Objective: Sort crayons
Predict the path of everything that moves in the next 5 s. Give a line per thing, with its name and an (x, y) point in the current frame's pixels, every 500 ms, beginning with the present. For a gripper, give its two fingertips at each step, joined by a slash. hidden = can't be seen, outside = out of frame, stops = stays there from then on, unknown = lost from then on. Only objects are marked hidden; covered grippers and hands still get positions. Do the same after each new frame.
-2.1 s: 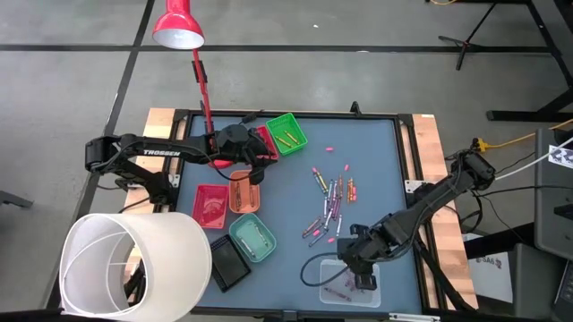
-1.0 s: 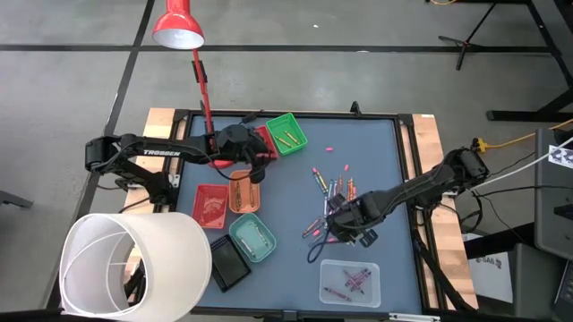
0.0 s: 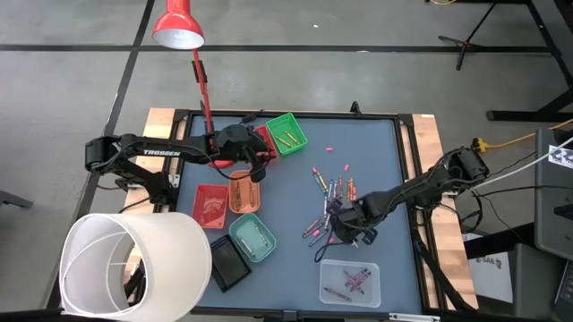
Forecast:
white crayon: hidden hidden hidden hidden (304, 188) (298, 168) (288, 168) (285, 167) (285, 166) (282, 169) (277, 179)
robot's left gripper: (275, 152)/(276, 157) (276, 154)/(277, 160) (278, 162)/(279, 168) (281, 166)/(281, 172) (281, 172)/(281, 178) (281, 173)/(281, 179) (283, 170)/(283, 176) (284, 164)/(284, 170) (284, 165)/(285, 169) (284, 167)/(284, 167) (281, 177)/(281, 177)
robot's right gripper: (345, 228)/(340, 224) (344, 227)/(343, 227) (339, 229)/(338, 228) (323, 214)/(322, 213) (303, 189)/(303, 188) (302, 167)/(301, 166) (289, 166)/(289, 165) (284, 167)/(284, 166) (284, 167)/(284, 165) (284, 167)/(284, 166) (293, 178)/(293, 168)

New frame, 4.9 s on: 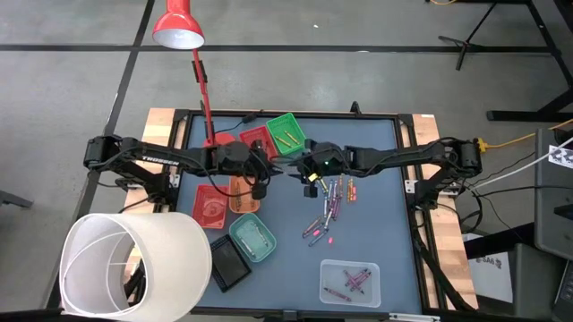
white crayon: (278, 172) (269, 207) (263, 218) (257, 229) (255, 235) stops
robot's left gripper: (283, 171)/(283, 172) (272, 208)/(271, 209) (256, 228)/(256, 229) (257, 222)/(256, 227) (259, 216)/(259, 221) (260, 213)/(260, 218) (261, 213)/(261, 218) (264, 207)/(264, 212) (268, 203)/(268, 209) (270, 196)/(271, 202) (271, 188)/(272, 194)
robot's right gripper: (289, 175)/(289, 166) (305, 183)/(305, 174) (306, 184)/(306, 175) (322, 181)/(325, 172) (334, 182)/(339, 175) (339, 185)/(345, 179) (339, 188)/(345, 182) (339, 187)/(345, 181) (339, 185)/(342, 183) stops

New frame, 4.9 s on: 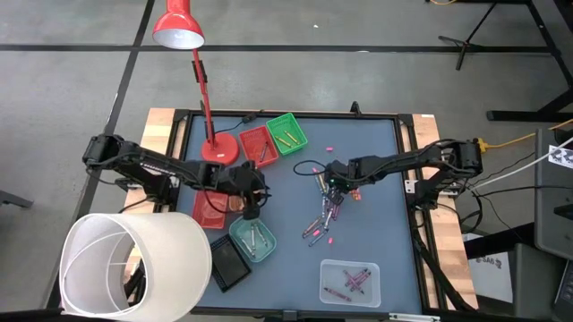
red crayon: hidden hidden (309, 181) (297, 181) (290, 180) (288, 182) (287, 182) (286, 182) (285, 182) (279, 187) (266, 192)
robot's left gripper: (271, 190)/(271, 195) (272, 186)/(273, 191) (273, 185)/(274, 191) (273, 185)/(274, 191) (277, 184)/(277, 190) (283, 180)/(284, 186) (284, 180)/(285, 186) (285, 182)/(285, 184) (285, 183)/(285, 183) (279, 187)/(279, 188) (269, 189)/(269, 190)
robot's right gripper: (340, 185)/(340, 184) (330, 183)/(331, 182) (306, 183)/(306, 182) (294, 181)/(294, 180) (288, 183)/(287, 182) (286, 185)/(286, 183) (286, 184)/(286, 183) (286, 184)/(286, 183) (286, 185)/(286, 182) (304, 198)/(303, 190) (311, 201)/(310, 193)

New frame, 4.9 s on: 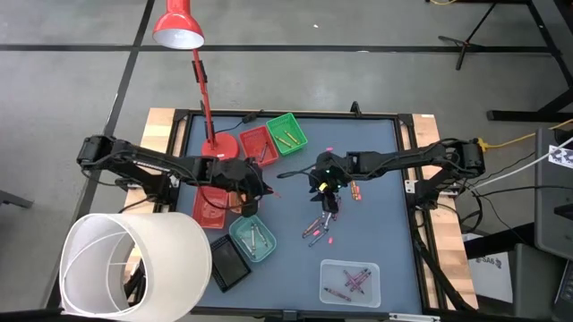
red crayon: (274, 192) (234, 192) hidden (211, 212) stops
robot's left gripper: (273, 190)/(273, 191) (235, 193)/(236, 193) (211, 199)/(211, 199) (212, 191)/(214, 194) (225, 185)/(227, 188) (236, 183)/(238, 187) (236, 182)/(238, 186) (236, 182)/(238, 186) (237, 182)/(238, 186) (241, 178)/(242, 182) (261, 184)/(262, 189)
robot's right gripper: (311, 201)/(310, 193) (311, 201)/(310, 193) (311, 200)/(310, 193) (314, 185)/(316, 178) (323, 179)/(326, 172) (321, 181)/(325, 175) (319, 179)/(323, 173) (319, 179)/(323, 173) (319, 182)/(323, 176) (320, 182)/(322, 179) (320, 181)/(320, 180)

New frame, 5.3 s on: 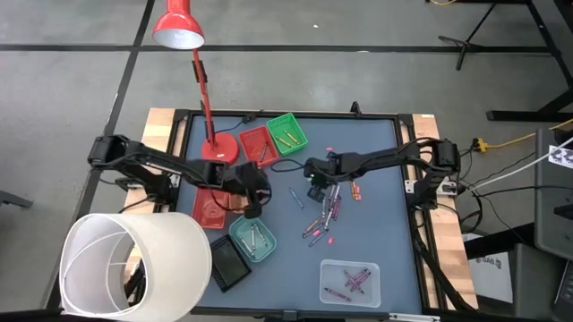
gray crayon: (296, 198) (292, 201) (287, 204) (285, 206) (285, 206) (285, 206) (285, 206) (285, 206) hidden hidden hidden
robot's left gripper: (271, 191)/(272, 196) (283, 198)/(283, 203) (282, 200)/(282, 204) (282, 199)/(282, 204) (287, 201)/(286, 205) (296, 199)/(295, 203) (302, 203)/(300, 207) (291, 203)/(288, 206) (287, 204)/(285, 207) stops
robot's right gripper: (317, 180)/(317, 179) (302, 163)/(303, 162) (293, 142)/(294, 141) (287, 137)/(289, 135) (287, 136)/(291, 131) (300, 130)/(304, 124) (309, 129)/(313, 123) (312, 134)/(316, 128) (312, 135)/(316, 129) (314, 136)/(317, 130) (325, 146)/(329, 140)

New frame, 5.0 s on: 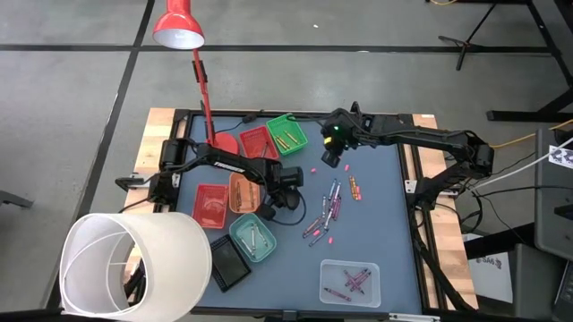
robot's left gripper: (285, 207)/(285, 207) (287, 205)/(287, 205) (279, 216)/(279, 216) (255, 239)/(255, 239) (242, 251)/(242, 251) (237, 256)/(237, 256) (238, 254)/(236, 257) (253, 242)/(251, 246) (277, 221)/(276, 225) (297, 201)/(296, 204) (299, 180)/(299, 183)
robot's right gripper: (325, 146)/(329, 140) (329, 150)/(332, 144) (330, 153)/(333, 147) (329, 152)/(333, 146) (329, 152)/(333, 146) (329, 152)/(333, 146) (329, 153)/(332, 147) (329, 153)/(332, 147) (327, 159)/(329, 153) (327, 170)/(327, 163) (324, 189)/(322, 182)

